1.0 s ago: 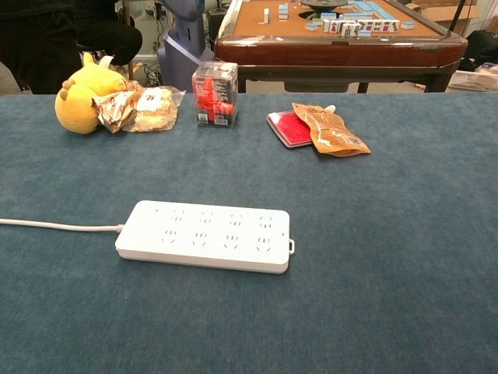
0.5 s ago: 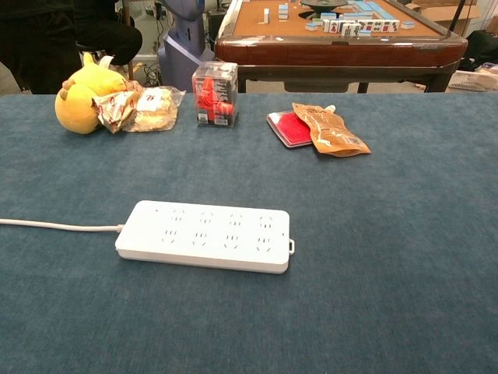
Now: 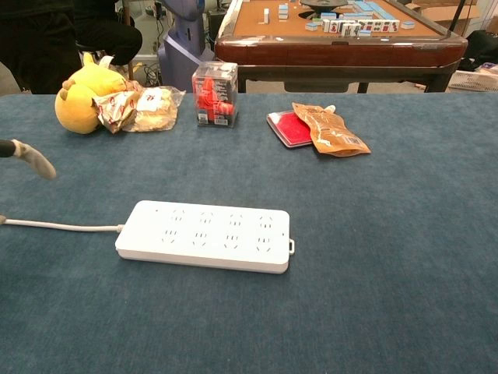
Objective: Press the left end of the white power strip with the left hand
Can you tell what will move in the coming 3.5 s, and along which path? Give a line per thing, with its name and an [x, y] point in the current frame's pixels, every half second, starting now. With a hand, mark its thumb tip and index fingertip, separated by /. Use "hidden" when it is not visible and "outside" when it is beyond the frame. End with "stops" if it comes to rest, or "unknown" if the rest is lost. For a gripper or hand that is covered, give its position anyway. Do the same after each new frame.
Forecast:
white and black robot hand: [5, 219]/[53, 175] [68, 249]/[121, 206] [88, 246]/[138, 212] [94, 242]/[143, 218] [100, 242]/[147, 221] [100, 240]/[147, 219] [96, 232]/[144, 209] [41, 182]/[91, 154]

